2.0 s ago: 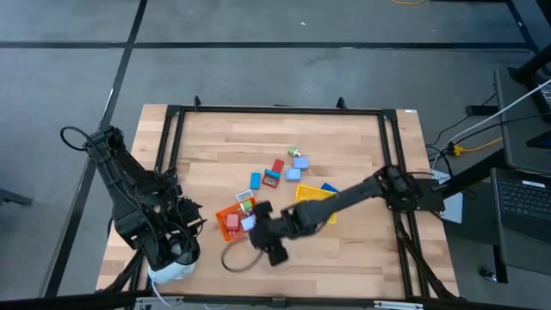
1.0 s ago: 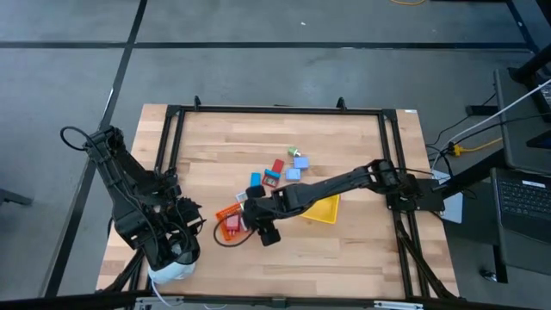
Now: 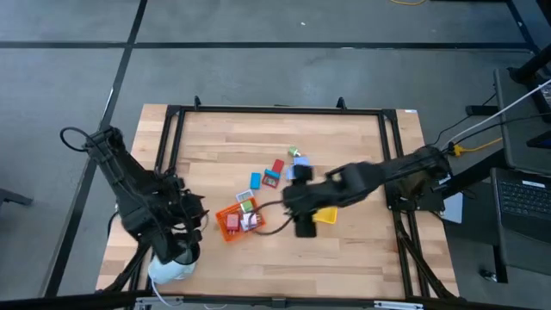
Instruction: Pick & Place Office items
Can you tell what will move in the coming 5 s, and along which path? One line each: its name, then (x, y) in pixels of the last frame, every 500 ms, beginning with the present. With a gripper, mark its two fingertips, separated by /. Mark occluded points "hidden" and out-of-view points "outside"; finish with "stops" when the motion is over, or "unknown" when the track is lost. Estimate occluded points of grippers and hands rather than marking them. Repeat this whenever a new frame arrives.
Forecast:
lavender-blue block: (293, 174) (293, 174) (293, 174) (293, 174) (293, 173) (292, 170) (292, 178) (292, 179) (285, 180) (271, 183) (255, 192)
robot's left gripper: (205, 197)/(209, 209) (259, 189)/(258, 201) (284, 157)/(282, 171) (293, 166)/(292, 179) (292, 169)/(291, 182) (291, 161)/(291, 174) (291, 174)/(289, 187) (293, 171)/(293, 185) (291, 175)/(292, 189) (290, 171)/(290, 181) (249, 189)/(246, 199)
robot's right gripper: (286, 213)/(286, 197) (308, 179)/(314, 163) (313, 171)/(321, 158) (317, 178)/(325, 165) (321, 174)/(329, 161) (321, 173)/(329, 160) (321, 174)/(329, 161) (320, 174)/(329, 161) (320, 176)/(328, 163) (320, 178)/(328, 165) (323, 181)/(331, 167)

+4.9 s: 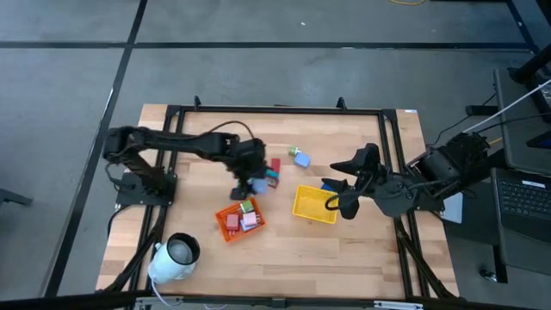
lavender-blue block: (259, 185) (237, 218) (238, 221) (238, 224) (237, 228) stops
robot's left gripper: (259, 182)/(256, 193) (236, 213)/(234, 225) (235, 218)/(238, 230) (234, 220)/(238, 232) (236, 216)/(241, 230) (266, 164)/(270, 178) (288, 150)/(284, 167) (302, 147)/(297, 163) (307, 151)/(301, 166) (307, 154)/(301, 169) (304, 157)/(300, 170)
robot's right gripper: (322, 180)/(330, 166) (326, 183)/(333, 169) (325, 188)/(332, 174) (326, 193)/(333, 178) (327, 193)/(333, 179) (327, 184)/(335, 170) (328, 179)/(336, 167) (329, 175)/(338, 164) (330, 177)/(337, 168) stops

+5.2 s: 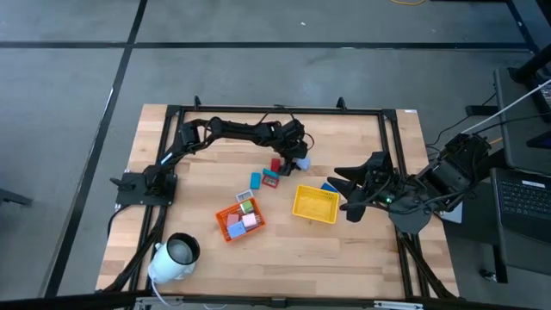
lavender-blue block: (302, 162) (286, 152) (252, 161) (237, 184) (237, 206) (235, 215) stops
robot's left gripper: (304, 159)/(301, 169) (296, 145)/(293, 155) (249, 161)/(247, 170) (235, 177)/(237, 186) (233, 206)/(237, 214) (234, 221)/(239, 228) (232, 219)/(238, 226) (225, 216)/(233, 224) (225, 205)/(233, 214) (247, 173)/(253, 185) (272, 138)/(271, 152)
robot's right gripper: (328, 179)/(334, 170) (327, 179)/(334, 170) (327, 181)/(334, 170) (327, 184)/(333, 173) (326, 186)/(332, 174) (326, 187)/(331, 175) (326, 190)/(331, 178) (327, 192)/(331, 179) (326, 192)/(331, 179) (327, 187)/(332, 175) (327, 181)/(333, 170)

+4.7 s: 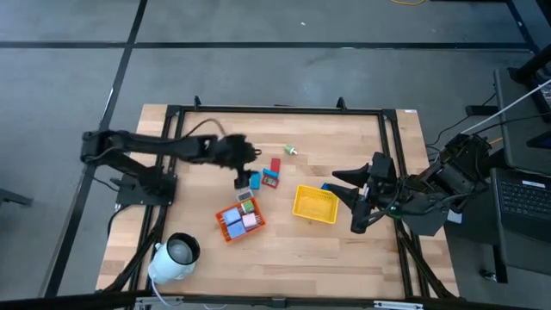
robot's left gripper: (256, 159)/(259, 173) (280, 137)/(276, 150) (292, 141)/(287, 153) (295, 141)/(290, 152) (296, 141)/(291, 153) (298, 141)/(293, 153) (295, 141)/(291, 153) (290, 143)/(286, 155) (291, 146)/(288, 158) (294, 144)/(292, 156) (290, 147)/(289, 158)

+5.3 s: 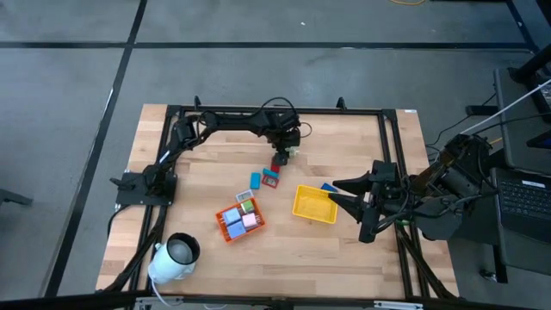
small green stamp: (292, 152) (295, 152) (280, 144) hidden (244, 206) (244, 212) stops
robot's left gripper: (290, 148)/(289, 158) (295, 149)/(295, 155) (273, 151)/(273, 157) (249, 190)/(251, 196) (236, 208)/(240, 213) (240, 211)/(245, 217) (237, 205)/(246, 216) (228, 165)/(237, 177) (224, 156)/(234, 166) (219, 148)/(229, 159) (217, 146)/(228, 158)
robot's right gripper: (329, 194)/(333, 183) (330, 197)/(334, 185) (334, 201)/(337, 189) (340, 204)/(344, 190) (340, 208)/(342, 194) (340, 208)/(342, 194) (340, 209)/(342, 195) (321, 209)/(324, 196) (275, 176)/(280, 171) (270, 174)/(271, 164) (267, 179)/(269, 171)

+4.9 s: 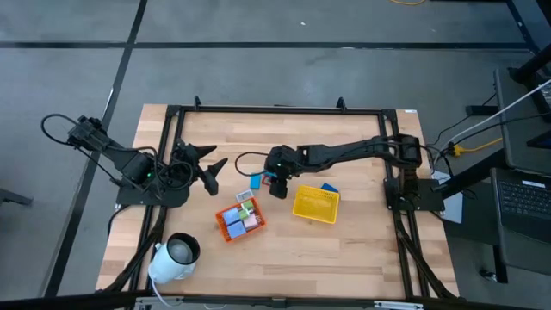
teal eraser: (270, 173) (270, 173) hidden hidden hidden hidden hidden hidden hidden (306, 210) (306, 210)
robot's right gripper: (268, 180)/(271, 172) (264, 171)/(267, 163) (263, 174)/(265, 166) (263, 175)/(265, 167) (262, 174)/(264, 167) (260, 173)/(261, 169) (261, 178)/(262, 174) (290, 190)/(292, 186) (308, 196)/(311, 191) (289, 185)/(292, 178) (279, 191)/(283, 178)

